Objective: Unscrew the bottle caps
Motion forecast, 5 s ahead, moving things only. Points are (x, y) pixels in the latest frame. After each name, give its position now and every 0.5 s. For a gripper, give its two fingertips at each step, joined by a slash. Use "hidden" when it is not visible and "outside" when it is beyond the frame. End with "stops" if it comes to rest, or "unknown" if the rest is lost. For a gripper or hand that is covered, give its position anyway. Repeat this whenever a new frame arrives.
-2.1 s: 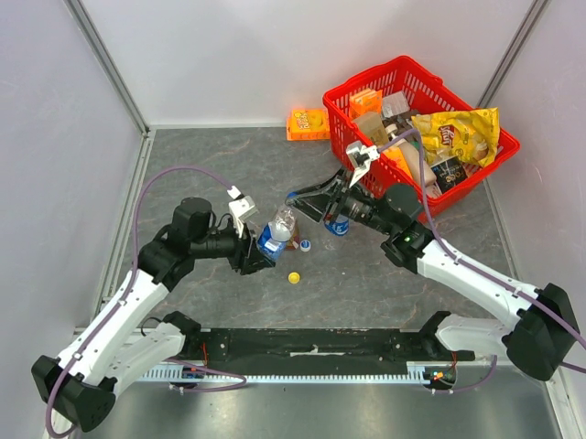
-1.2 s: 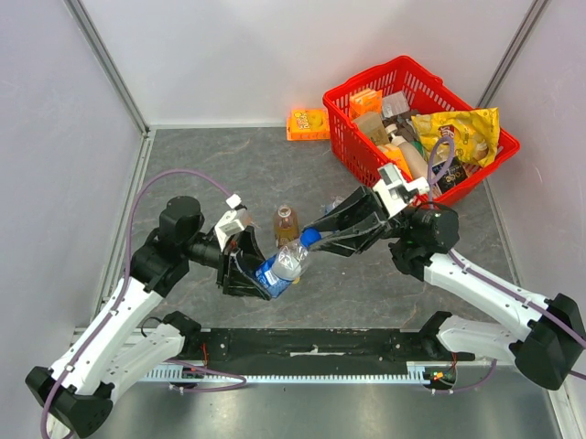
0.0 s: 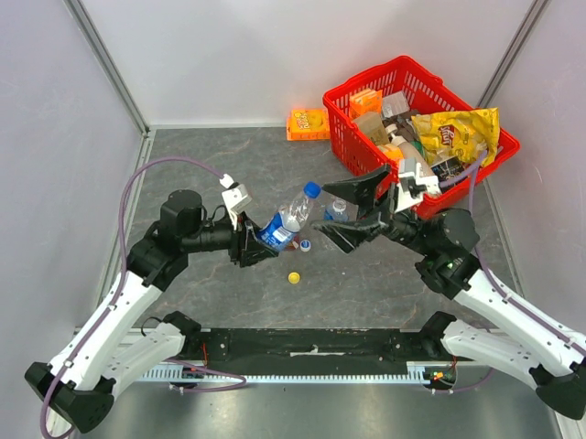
clear Pepsi bottle with blue label: (284, 226) (273, 215) (269, 216) (270, 218) (271, 220) (274, 230) (279, 246) (285, 259) (289, 268) (294, 265) (289, 241)
solid blue bottle cap: (312, 189) (295, 181) hidden hidden (289, 190) (295, 198) (305, 211) (316, 228) (327, 240) (333, 247) hidden
robot's left gripper: (272, 239)/(278, 251) (255, 231)/(266, 242) (252, 230)/(264, 241) (252, 231)/(264, 242) (251, 233)/(264, 244) (258, 238)/(269, 250) (271, 254)/(276, 269) (281, 277)/(278, 294) (284, 282)/(277, 298) (285, 273)/(282, 289) (276, 248)/(282, 261)
robot's right gripper: (313, 219)/(323, 185) (301, 192)/(320, 177) (280, 185)/(297, 179) (283, 181)/(293, 178) (287, 182)/(291, 181) (291, 189)/(294, 186) (300, 211)/(300, 203) (318, 243)/(314, 231) (331, 254)/(327, 241) (321, 240)/(319, 197) (310, 200)/(325, 176)

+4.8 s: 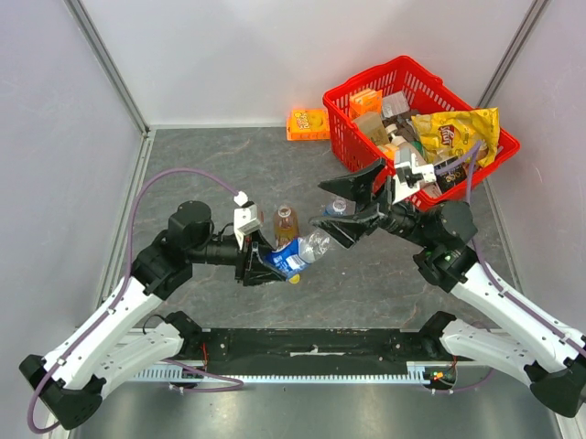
clear Pepsi bottle with blue label: (297, 254) (279, 225) (267, 219) (266, 219) (266, 220) (268, 222) (275, 228) (280, 245) (285, 265) (288, 273) (289, 259)
solid blue bottle cap: hidden (304, 192) (289, 187) (287, 186) (287, 188) (289, 190) (295, 192) (305, 208) (316, 230) (322, 240) (319, 226)
robot's left gripper: (285, 262)/(286, 276) (262, 238)/(271, 250) (249, 234)/(260, 245) (249, 234)/(260, 244) (249, 235)/(260, 246) (249, 236)/(260, 246) (260, 240)/(268, 251) (280, 261)/(282, 273) (282, 284)/(278, 296) (284, 285)/(280, 296) (284, 271)/(283, 283)
robot's right gripper: (311, 215)/(319, 183) (303, 190)/(321, 176) (286, 189)/(299, 186) (286, 185)/(294, 184) (285, 184)/(289, 184) (285, 185)/(288, 184) (292, 189)/(294, 186) (302, 209)/(300, 201) (315, 239)/(310, 229) (320, 243)/(314, 232) (327, 237)/(325, 193)

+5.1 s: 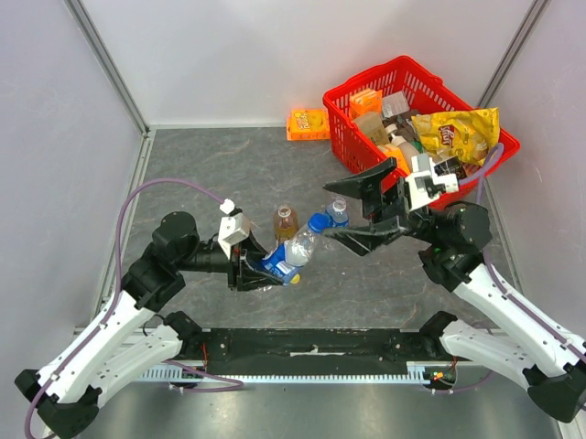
clear Pepsi bottle with blue label: (289, 255) (282, 228) (272, 222) (273, 225) (274, 229) (275, 232) (280, 253) (287, 271) (289, 274) (289, 265) (284, 240)
solid blue bottle cap: (319, 222) (304, 192) (290, 187) (291, 190) (293, 193) (294, 196) (307, 219) (321, 240) (324, 244) (321, 235) (310, 208)
robot's left gripper: (283, 267)/(283, 279) (272, 243)/(278, 253) (261, 237)/(268, 246) (260, 240)/(267, 248) (260, 240)/(267, 248) (265, 247)/(271, 256) (275, 264)/(277, 276) (283, 281)/(280, 293) (283, 283)/(280, 295) (284, 274)/(282, 286) (273, 250)/(278, 260)
robot's right gripper: (323, 226)/(324, 185) (303, 195)/(317, 173) (290, 189)/(307, 179) (286, 184)/(291, 182) (285, 185)/(289, 183) (290, 195)/(293, 190) (303, 221)/(300, 211) (320, 246)/(315, 233) (322, 249)/(316, 235) (322, 242)/(315, 199) (304, 198)/(317, 173)

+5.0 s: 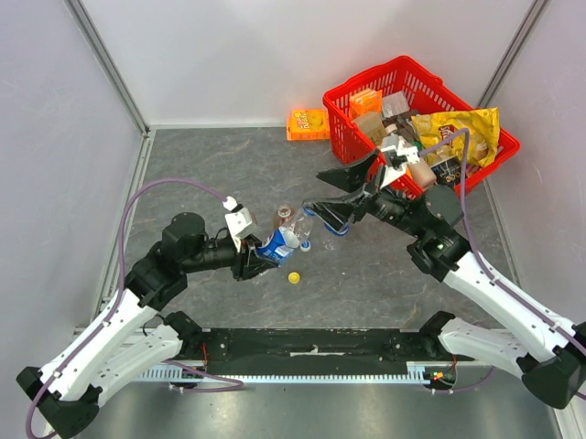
clear Pepsi bottle with blue label: (285, 241) (277, 230) (274, 227) (274, 228) (274, 228) (277, 239) (284, 261) (288, 272) (287, 273) (287, 260) (287, 243)
solid blue bottle cap: (310, 209) (298, 198) (293, 195) (293, 196) (293, 197) (300, 205) (316, 226) (322, 239) (320, 241) (316, 227) (313, 210)
robot's left gripper: (274, 251)/(278, 261) (260, 240)/(267, 248) (260, 242)/(267, 250) (260, 242)/(267, 250) (259, 242)/(266, 251) (268, 252)/(273, 262) (278, 271)/(279, 282) (283, 286)/(280, 297) (282, 283)/(279, 295) (281, 280)/(279, 292) (279, 261)/(281, 272)
robot's right gripper: (305, 199)/(317, 173) (293, 191)/(309, 181) (289, 188)/(298, 184) (288, 190)/(293, 187) (288, 191)/(292, 189) (294, 201)/(295, 196) (309, 226)/(306, 216) (319, 244)/(313, 233) (326, 258)/(312, 227) (332, 267)/(315, 221) (316, 222)/(318, 184)

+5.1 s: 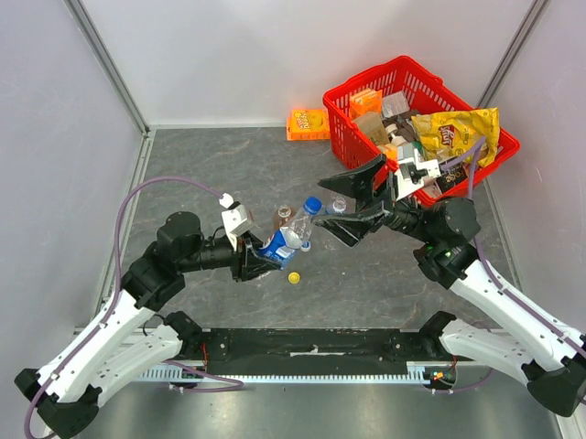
clear Pepsi bottle with blue label: (287, 239) (277, 223) (273, 225) (273, 226) (273, 228) (275, 232) (278, 238) (279, 251) (280, 264) (280, 263) (276, 240)
solid blue bottle cap: (312, 205) (297, 186) (293, 191) hidden hidden hidden (300, 201) (313, 211) (325, 222) (337, 227) (345, 223)
robot's left gripper: (277, 253)/(281, 263) (265, 237)/(271, 245) (261, 239)/(268, 247) (262, 239)/(268, 247) (262, 239)/(268, 247) (262, 239)/(268, 248) (271, 251)/(275, 261) (279, 273)/(278, 285) (282, 283)/(279, 294) (278, 274)/(277, 287) (270, 249)/(275, 258)
robot's right gripper: (313, 215)/(319, 181) (307, 192)/(322, 172) (295, 183)/(314, 174) (286, 185)/(300, 179) (283, 190)/(289, 186) (285, 191)/(288, 188) (290, 205)/(291, 198) (306, 237)/(303, 225) (320, 249)/(314, 236) (324, 220)/(325, 208) (329, 241)/(333, 233)

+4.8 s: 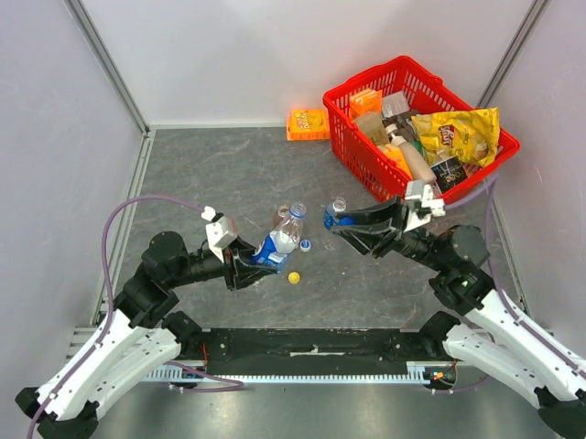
clear Pepsi bottle with blue label: (278, 244) (273, 233) (270, 235) (271, 236) (273, 239) (275, 246) (277, 251) (277, 251) (279, 253) (295, 253) (317, 250)
solid blue bottle cap: (345, 223) hidden hidden hidden (349, 283) stops
robot's left gripper: (273, 257)/(276, 267) (269, 247)/(274, 256) (266, 248)/(271, 257) (267, 248)/(271, 258) (267, 249)/(272, 259) (272, 260)/(275, 271) (274, 262)/(276, 273) (274, 262)/(276, 273) (274, 260)/(277, 273) (265, 247)/(275, 274) (264, 245)/(274, 272)
robot's right gripper: (331, 224)/(334, 214) (343, 256)/(348, 251) (356, 266)/(365, 265) (349, 262)/(373, 258) (344, 236)/(369, 223) (321, 213)/(335, 190) (296, 221)/(300, 200) (288, 221)/(289, 216) (287, 222)/(288, 215) (293, 231)/(296, 224) (311, 223)/(317, 216)

